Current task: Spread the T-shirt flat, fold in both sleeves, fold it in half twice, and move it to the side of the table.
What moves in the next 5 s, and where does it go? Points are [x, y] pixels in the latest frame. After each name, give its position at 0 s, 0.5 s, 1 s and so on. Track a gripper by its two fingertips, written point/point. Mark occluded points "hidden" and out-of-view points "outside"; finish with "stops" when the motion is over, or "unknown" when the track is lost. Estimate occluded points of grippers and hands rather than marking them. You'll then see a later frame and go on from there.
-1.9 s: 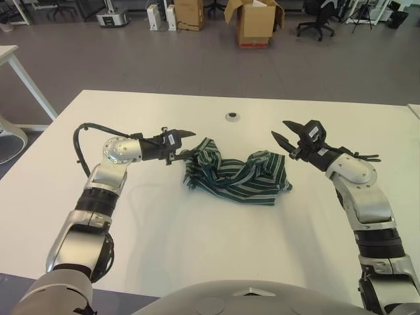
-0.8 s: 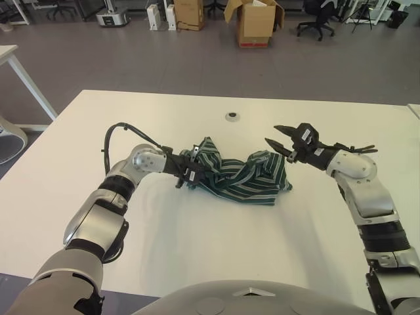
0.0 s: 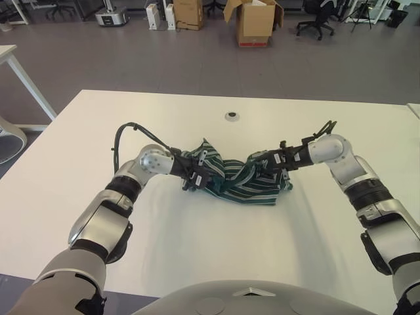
green striped T-shirt: [237, 175] [238, 154] [241, 67] [241, 69] [240, 111] [239, 153] [235, 210] [233, 238] [235, 237] [247, 225] [261, 209]
left gripper: [219, 174]/[216, 179] [214, 142]/[212, 145] [186, 12]/[185, 15] [192, 16]/[192, 16] [195, 94]/[194, 95] [198, 172]/[196, 174] [178, 266]/[175, 269] [185, 214]/[185, 223] [202, 146]/[206, 159] [210, 154]/[210, 169] [219, 172]/[213, 191]
right gripper: [254, 158]/[258, 173] [266, 132]/[267, 136] [329, 9]/[328, 12] [323, 15]/[322, 15] [313, 90]/[313, 92] [304, 165]/[305, 169] [308, 258]/[311, 263] [288, 217]/[288, 225] [262, 164]/[259, 173] [259, 172]/[256, 181] [262, 183]/[258, 195]

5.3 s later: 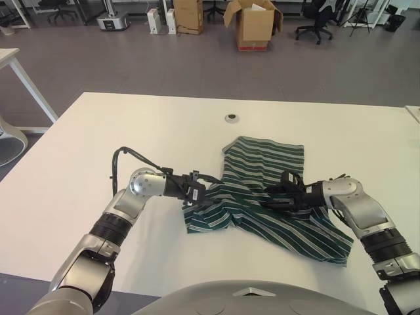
green striped T-shirt: [270, 199] [269, 196] [265, 199] [266, 200] [267, 198] [267, 200] [270, 207] [272, 213] [278, 219] [270, 206] [260, 200]
left gripper: [224, 183]/[215, 203] [220, 177]/[215, 194] [229, 199]/[221, 212] [231, 233]/[218, 246] [221, 216]/[212, 232] [216, 191]/[211, 208] [216, 194]/[210, 211] [216, 197]/[210, 215] [221, 202]/[216, 221] [208, 192]/[202, 210] [194, 183]/[191, 201]
right gripper: [264, 190]/[260, 204] [262, 186]/[257, 199] [262, 181]/[257, 194] [264, 178]/[259, 190] [288, 190]/[285, 199] [311, 212]/[311, 219] [313, 234]/[313, 241] [314, 256]/[315, 262] [297, 221]/[296, 226] [277, 177]/[275, 181] [272, 154]/[271, 157]

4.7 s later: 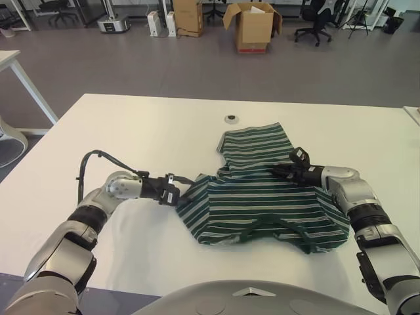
green striped T-shirt: [262, 195] [258, 203] [257, 217] [255, 231] [254, 239] [253, 237] [251, 235] [246, 229] [240, 224] [240, 222] [242, 198]
left gripper: [196, 184]/[190, 201] [192, 183]/[191, 201] [209, 172]/[209, 189] [227, 160]/[226, 176] [235, 153]/[235, 167] [231, 151]/[231, 166] [226, 150]/[227, 164] [211, 142]/[211, 160] [196, 135]/[196, 156] [210, 132]/[209, 148] [210, 144]/[209, 157]
right gripper: [272, 167]/[270, 171] [273, 144]/[271, 148] [268, 179]/[267, 185] [263, 214]/[264, 221] [256, 224]/[257, 232] [246, 196]/[247, 203] [237, 169]/[236, 175] [243, 139]/[241, 144] [250, 110]/[245, 114] [262, 155]/[259, 161] [263, 152]/[261, 156]

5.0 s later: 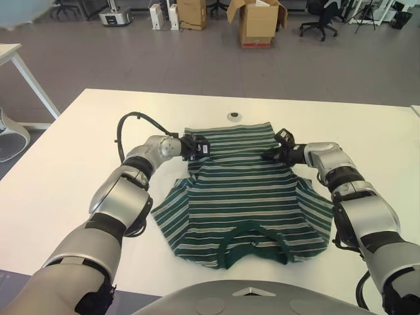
green striped T-shirt: [242, 198] [248, 206] [242, 205] [221, 191] [219, 190] [218, 189] [218, 189] [219, 189] stops
left gripper: [210, 144]/[209, 157] [208, 175]/[206, 192] [195, 180]/[191, 197] [189, 146]/[185, 163] [139, 183]/[143, 190] [127, 191]/[135, 198] [138, 192]/[140, 197] [153, 180]/[155, 184] [170, 165]/[171, 169] [186, 150]/[188, 155] [169, 148]/[173, 150]
right gripper: [263, 152]/[261, 156] [280, 129]/[276, 132] [288, 116]/[284, 118] [286, 122]/[281, 125] [301, 155]/[296, 156] [303, 161]/[298, 161] [300, 160]/[295, 160] [300, 165]/[295, 166] [300, 172]/[295, 173] [299, 180]/[295, 180] [299, 200]/[295, 203]

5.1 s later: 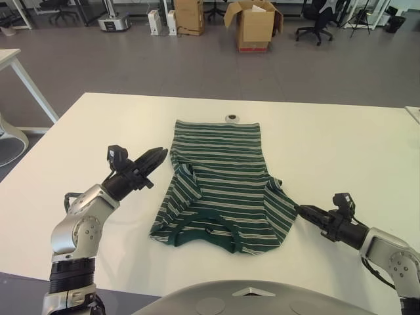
green striped T-shirt: [222, 190] [222, 190] [232, 190] [235, 189] [230, 190] [231, 188] [230, 189] [230, 190] [228, 188] [227, 178] [230, 170]
left gripper: [163, 148]/[168, 150] [161, 161]/[166, 163] [172, 197]/[176, 204] [157, 183]/[161, 188] [156, 182]/[161, 187] [176, 192]/[179, 200] [189, 201]/[184, 217] [197, 219]/[193, 230] [195, 207]/[195, 213] [194, 161]/[194, 166] [190, 135]/[191, 138]
right gripper: [299, 205]/[295, 208] [291, 203]/[288, 208] [304, 196]/[301, 200] [299, 179]/[297, 184] [265, 192]/[263, 197] [295, 155]/[288, 159] [292, 184]/[292, 204] [279, 211]/[283, 225] [273, 212]/[274, 217] [274, 174]/[274, 179] [277, 150]/[276, 154]

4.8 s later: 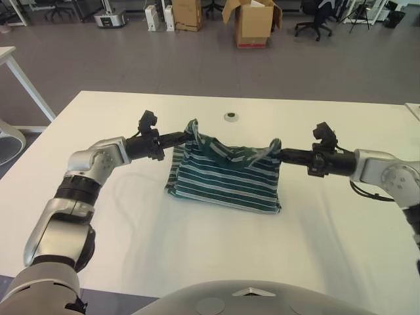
green striped T-shirt: [226, 173] [236, 166] [244, 160] [242, 163] [226, 179] [216, 178] [224, 193] [238, 202] [224, 206] [219, 207] [219, 207]
left gripper: [193, 134]/[194, 137] [186, 137]/[187, 140] [182, 130]/[188, 134] [211, 159]/[210, 172] [244, 183]/[245, 197] [205, 167]/[204, 180] [210, 198]/[211, 213] [199, 190]/[201, 205] [170, 158]/[176, 170] [166, 162]/[171, 176] [180, 189]/[180, 208]
right gripper: [275, 152]/[274, 157] [280, 146]/[279, 150] [287, 131]/[283, 136] [276, 159]/[272, 170] [256, 142]/[253, 151] [249, 158]/[244, 167] [248, 163]/[245, 169] [285, 179]/[283, 188] [256, 196]/[253, 202] [247, 205]/[246, 213] [251, 208]/[254, 221]

